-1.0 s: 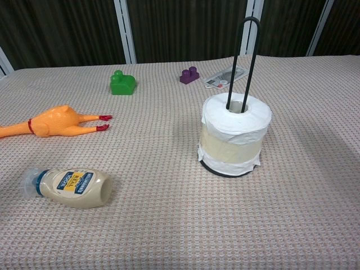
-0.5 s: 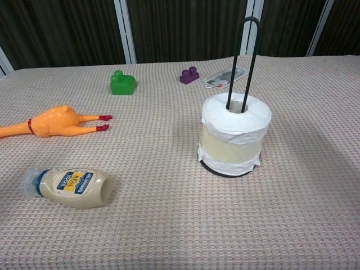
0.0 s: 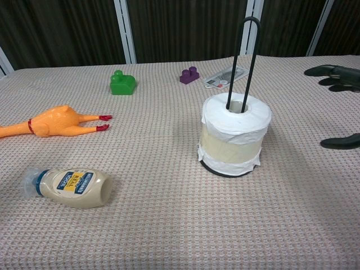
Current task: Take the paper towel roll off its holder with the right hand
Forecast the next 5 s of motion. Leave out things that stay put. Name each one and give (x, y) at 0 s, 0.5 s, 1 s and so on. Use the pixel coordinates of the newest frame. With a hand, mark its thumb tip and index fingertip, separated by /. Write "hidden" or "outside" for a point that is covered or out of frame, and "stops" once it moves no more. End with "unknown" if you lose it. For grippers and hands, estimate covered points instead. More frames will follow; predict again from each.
white paper towel roll: (233, 134) (233, 134) (233, 133) (230, 133) (228, 109) (226, 75) hidden (345, 73) (336, 126) (331, 143) (330, 144)
black wire towel holder: (234, 107) (234, 107) (234, 107) (233, 107) (225, 110) (215, 114) (210, 116) stops
right robot hand: (321, 143)/(305, 73) (265, 146)/(255, 79) (237, 150)/(231, 87) (222, 147)/(220, 91) (218, 116)/(217, 64) (217, 82)/(214, 24) outside (356, 80)/(346, 22) (340, 137)/(324, 75) outside outside

